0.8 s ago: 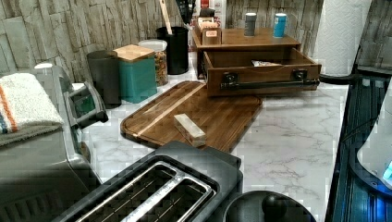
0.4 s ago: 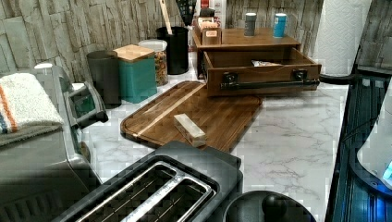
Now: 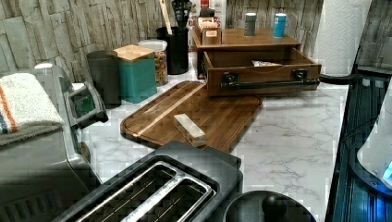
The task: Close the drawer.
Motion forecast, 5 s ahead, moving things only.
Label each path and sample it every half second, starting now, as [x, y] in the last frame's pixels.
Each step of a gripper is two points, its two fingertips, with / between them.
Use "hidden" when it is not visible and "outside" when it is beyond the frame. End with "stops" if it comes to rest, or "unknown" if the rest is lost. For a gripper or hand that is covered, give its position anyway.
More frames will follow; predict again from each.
wooden drawer with black handle: [258, 72] [258, 72] [258, 72] [258, 72] [258, 72] [258, 72] [258, 72] [258, 70] [257, 69] [256, 68] [253, 63]
black robot gripper: [183, 29]/[181, 28] [185, 52]/[183, 51] [192, 74]/[190, 71] [202, 89]/[201, 86] [219, 105]/[218, 101] [248, 103]/[247, 99] [260, 87]/[260, 84] [261, 86]/[260, 83] [261, 86]/[260, 82] [261, 85]/[260, 82] [258, 81]/[257, 78]

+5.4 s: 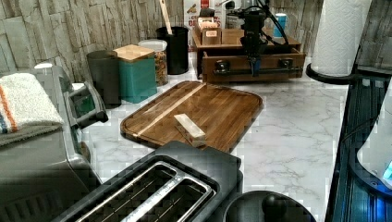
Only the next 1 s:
black robot gripper: [255, 77]/[254, 74] [249, 67]/[248, 64] [249, 67]/[248, 64]

